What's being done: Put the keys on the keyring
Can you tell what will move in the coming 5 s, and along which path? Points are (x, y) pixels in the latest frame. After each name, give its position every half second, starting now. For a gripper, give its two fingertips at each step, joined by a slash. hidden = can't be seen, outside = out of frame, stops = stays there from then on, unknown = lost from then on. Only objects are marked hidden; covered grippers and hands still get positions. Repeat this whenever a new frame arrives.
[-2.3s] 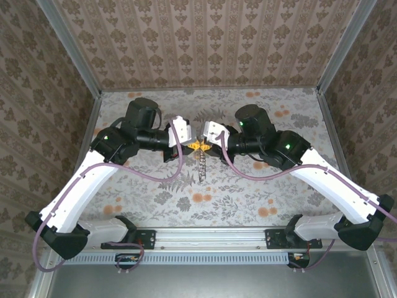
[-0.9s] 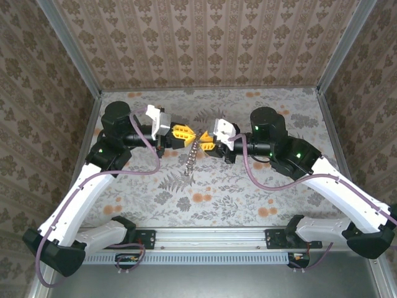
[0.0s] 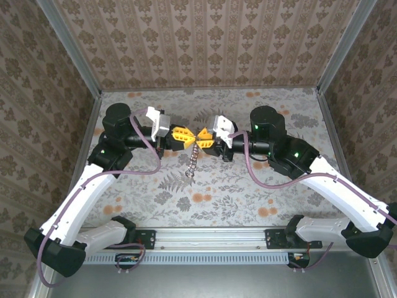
robot's right gripper: (197, 143)/(198, 137) (198, 139)/(198, 138) (201, 143)/(202, 143) (202, 144)/(202, 144) (199, 143)/(200, 139) (198, 144)/(199, 140) (200, 144)/(201, 137) (205, 143)/(207, 134) (199, 143)/(200, 137) (195, 142)/(196, 138) (195, 141)/(195, 138)

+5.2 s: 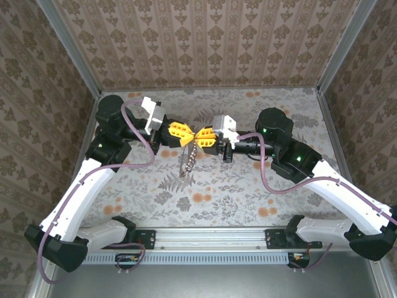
metal keyring plate with small rings: (189, 154) (193, 152) (195, 151) (201, 147) (208, 154) (213, 163) (210, 169) stops
key with yellow tag: (186, 140) (187, 138) (189, 137) (195, 133) (197, 138) (191, 161) (187, 163) stops
robot's left gripper: (193, 137)/(193, 137) (195, 135)/(195, 135) (196, 134)/(196, 134) (198, 125)/(198, 126) (204, 143)/(204, 144) (213, 150)/(213, 150) (214, 154)/(218, 157) (197, 133)/(213, 146) (136, 125)/(158, 126) (118, 137)/(140, 134) (117, 143)/(139, 141)
robot's right gripper: (194, 141)/(195, 137) (198, 146)/(198, 142) (203, 148)/(204, 144) (212, 144)/(220, 130) (238, 123)/(257, 115) (248, 120)/(273, 116) (259, 125)/(283, 125) (259, 131)/(283, 129) (258, 136)/(280, 133) (261, 138)/(283, 136) (267, 136)/(288, 137)

